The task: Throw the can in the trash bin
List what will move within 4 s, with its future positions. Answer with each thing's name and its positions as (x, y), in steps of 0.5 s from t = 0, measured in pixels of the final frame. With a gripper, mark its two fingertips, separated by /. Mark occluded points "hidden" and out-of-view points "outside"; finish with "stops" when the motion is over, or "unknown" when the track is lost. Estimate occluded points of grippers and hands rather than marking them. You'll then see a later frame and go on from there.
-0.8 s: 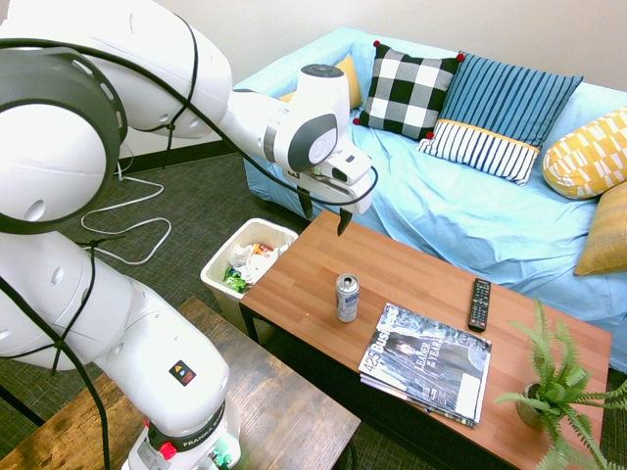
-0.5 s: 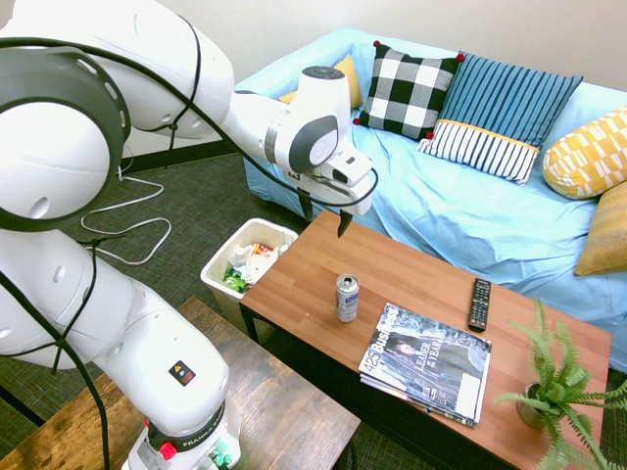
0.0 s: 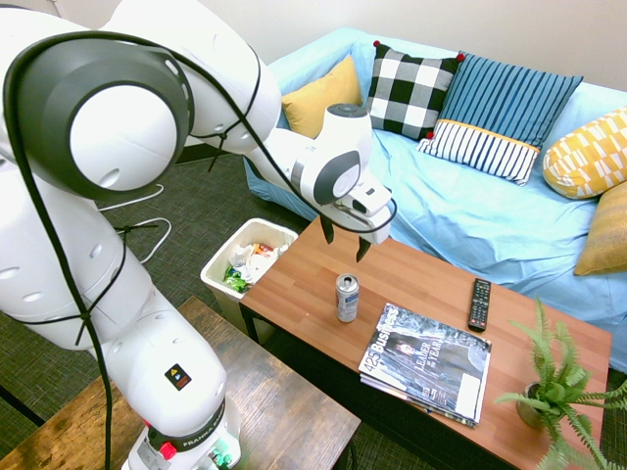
silver drink can: (347, 298) (347, 298) (347, 298) (347, 298) (347, 298) (343, 293) (337, 267) (305, 221) (277, 209)
gripper: (359, 255)/(332, 239) (363, 275)/(339, 256) (362, 289)/(339, 269) (365, 293)/(343, 274) (359, 297)/(337, 278) (354, 294)/(337, 278) (349, 271)/(337, 262) (324, 226)/(311, 219) (286, 206)/(273, 201)

